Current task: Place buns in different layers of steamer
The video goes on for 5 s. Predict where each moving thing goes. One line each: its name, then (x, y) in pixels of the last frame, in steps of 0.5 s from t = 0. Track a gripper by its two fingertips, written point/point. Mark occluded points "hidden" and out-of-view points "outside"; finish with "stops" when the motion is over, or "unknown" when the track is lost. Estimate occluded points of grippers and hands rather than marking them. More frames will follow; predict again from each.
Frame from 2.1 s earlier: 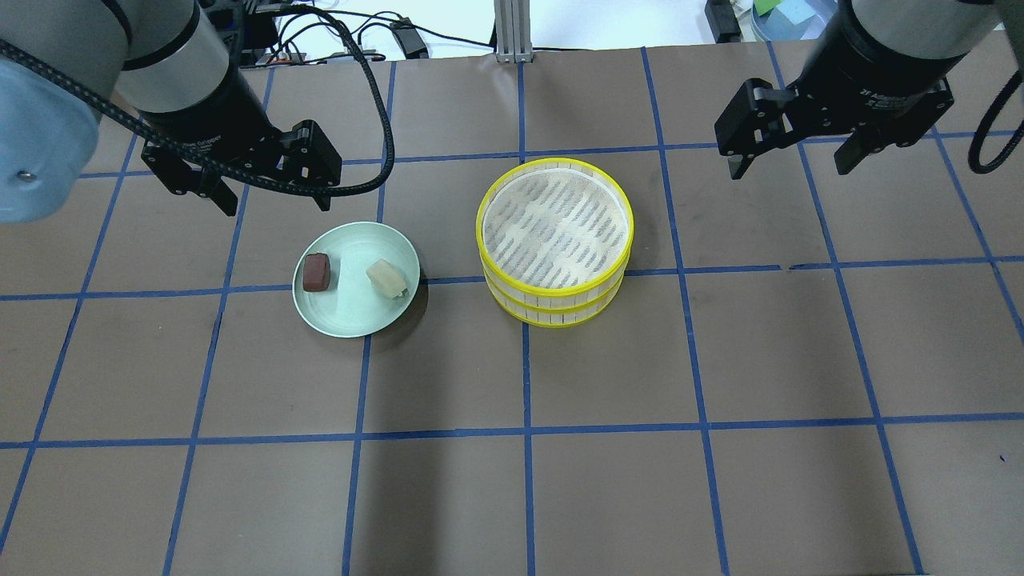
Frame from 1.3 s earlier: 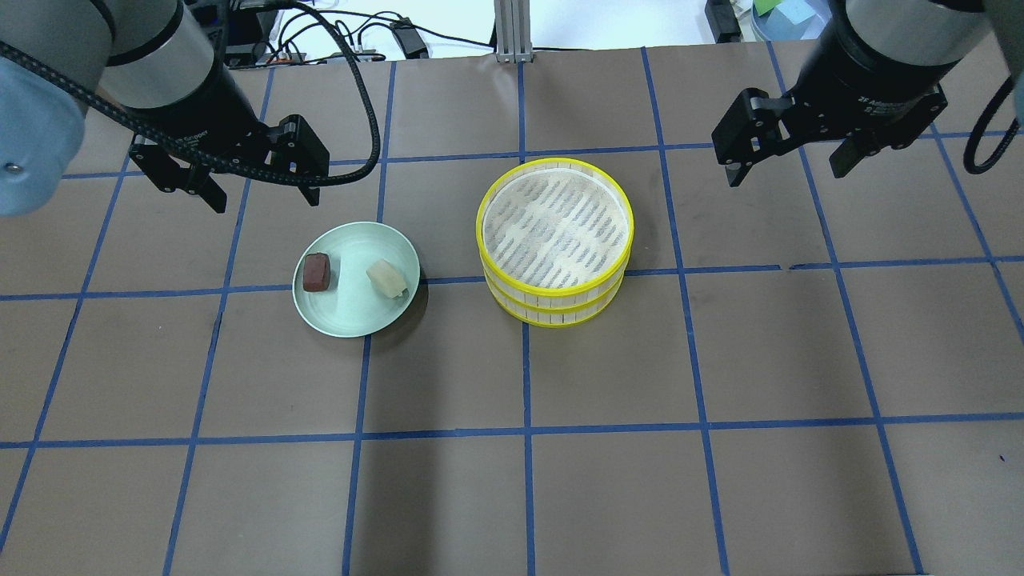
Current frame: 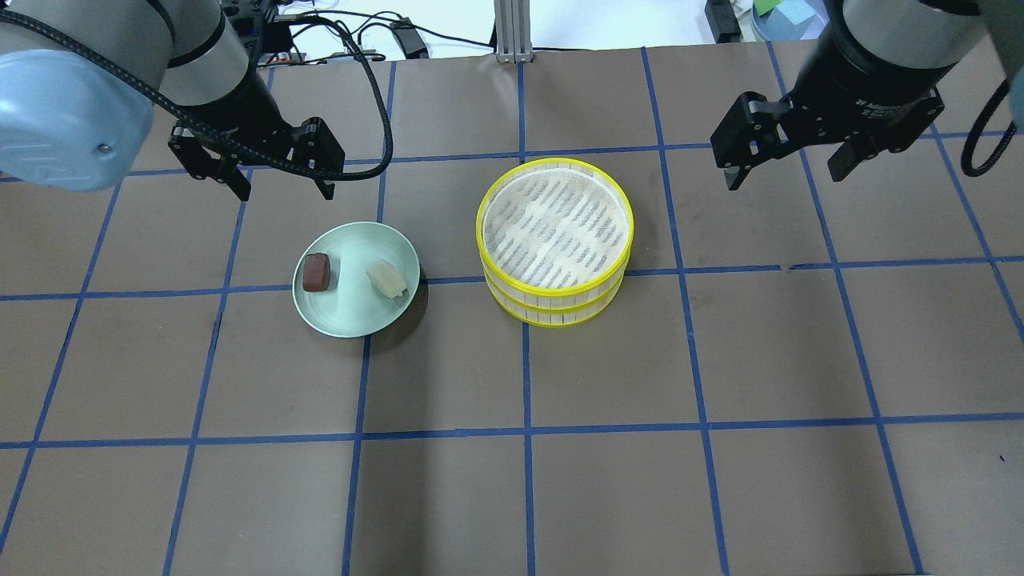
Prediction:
white bun: (386, 278) (386, 278) (386, 278) (386, 278) (386, 278) (386, 278) (386, 276) (396, 247) (406, 219) (416, 191) (505, 195)
yellow-rimmed steamer tray: (554, 234) (554, 234) (554, 234) (554, 234) (554, 234) (554, 234) (557, 232) (594, 214) (630, 197) (667, 179) (735, 186)
robot's left gripper: (254, 202)/(328, 198) (290, 222)/(355, 216) (321, 244)/(380, 235) (336, 262)/(391, 240) (353, 277)/(400, 245) (358, 287)/(404, 256) (376, 281)/(391, 272) (374, 253)/(380, 250) (364, 198)/(369, 196) (408, 180)/(412, 179) (495, 185)/(499, 184)
robot's right gripper: (733, 179)/(826, 172) (732, 181)/(825, 175) (724, 190)/(815, 185) (676, 175)/(755, 170) (595, 190)/(662, 186) (595, 212)/(654, 207) (601, 227)/(642, 223) (627, 223)/(632, 223) (644, 195)/(650, 195) (740, 169)/(746, 169) (829, 172)/(836, 171)

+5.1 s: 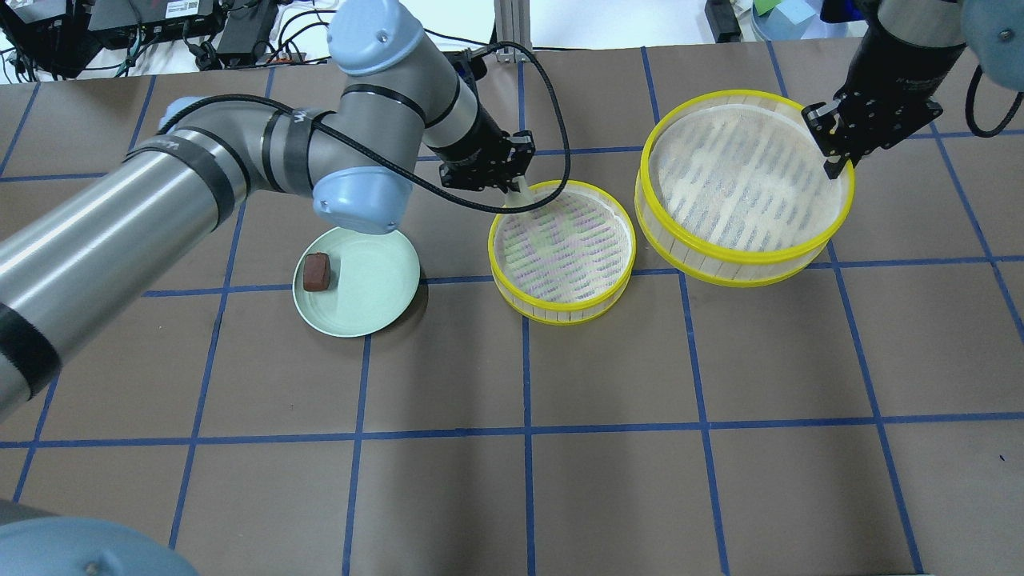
white bun: (517, 195) hidden hidden (586, 252) (570, 254) hidden hidden hidden hidden hidden hidden
yellow-rimmed steamer tray: (744, 187) (742, 191) (740, 192) (725, 186) (664, 185) (566, 199) (559, 220) (556, 229) (560, 232) stops
robot's left gripper: (507, 188)/(511, 187) (565, 227)/(577, 222) (544, 234)/(592, 214) (484, 224)/(542, 208) (357, 210)/(420, 206) (275, 211)/(341, 209) (242, 258)/(306, 256) (250, 288)/(311, 287) (268, 294)/(327, 284) (276, 294)/(334, 280) (286, 273)/(341, 259)
robot's right gripper: (830, 172)/(837, 172) (827, 181)/(834, 181) (827, 181)/(834, 181) (816, 174)/(823, 173) (723, 165)/(729, 164) (642, 188)/(648, 187) (629, 208)/(634, 207) (632, 213)/(637, 212) (639, 215)/(644, 214) (637, 219)/(643, 218) (636, 223)/(641, 222)

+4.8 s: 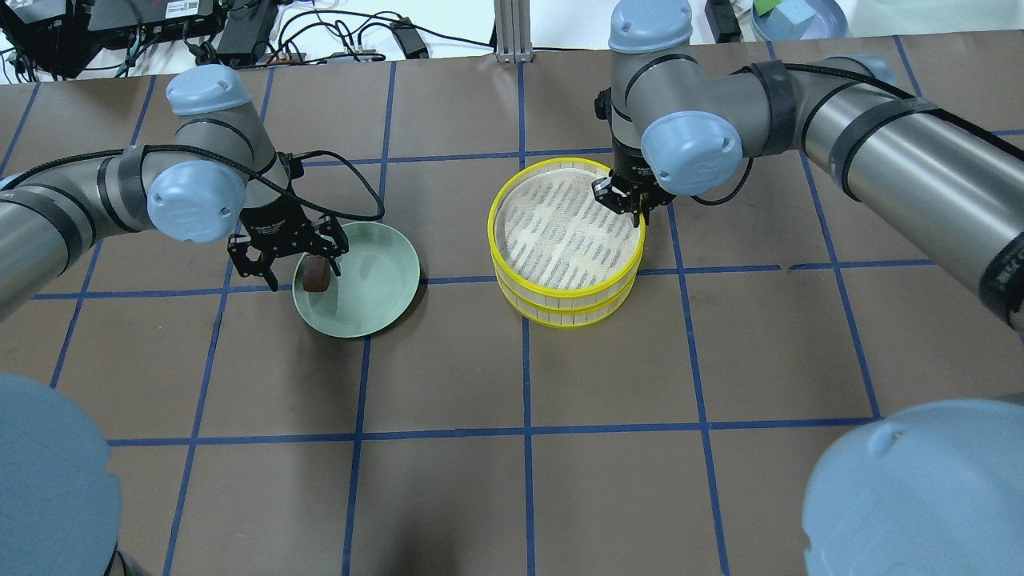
brown bun: (317, 272) (317, 272) (317, 272) (317, 272) (317, 272) (317, 262) (328, 221) (392, 188) (475, 188) (529, 207) (569, 236)
robot's left gripper: (283, 281)/(339, 266) (293, 274)/(347, 261) (304, 270)/(359, 267) (291, 265)/(347, 270) (296, 278)/(343, 283) (315, 280)/(327, 281) (313, 226)/(320, 226) (392, 194)/(398, 193) (489, 189)/(494, 187) (519, 203)/(528, 199) (504, 210)/(554, 181)
robot's right gripper: (637, 221)/(642, 220) (628, 226)/(633, 225) (606, 228)/(636, 225) (599, 203)/(662, 197) (639, 196)/(719, 189) (662, 220)/(750, 212) stops

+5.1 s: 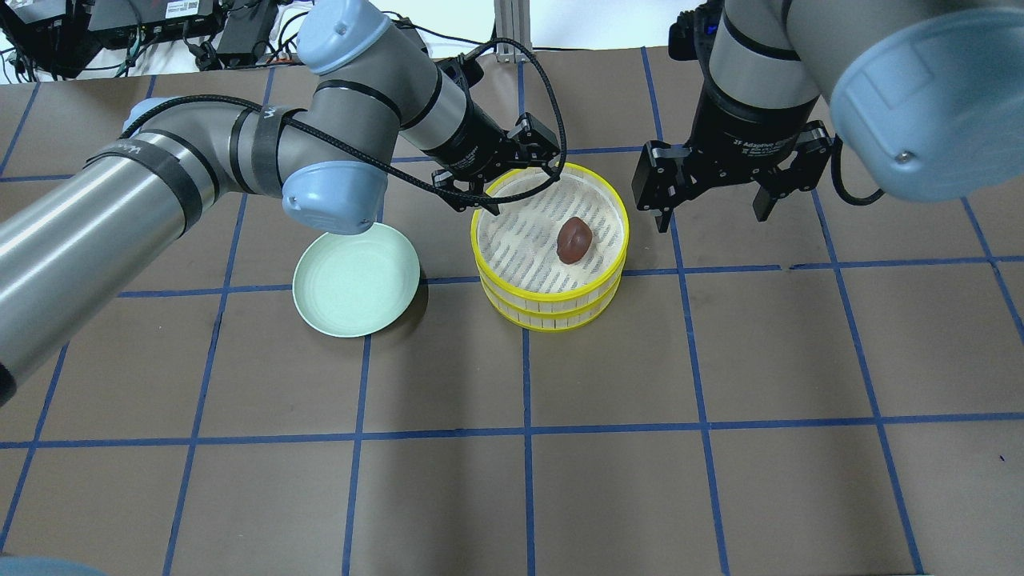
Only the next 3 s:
robot's left gripper: (501, 209)/(554, 178) (417, 197)/(477, 180) (286, 180)/(354, 171) (220, 171)/(294, 161) (188, 174)/(271, 163) stops
robot's right gripper: (664, 222)/(753, 213) (661, 222)/(749, 213) (658, 199)/(746, 192) (667, 142)/(757, 139) (676, 141)/(764, 141) stops

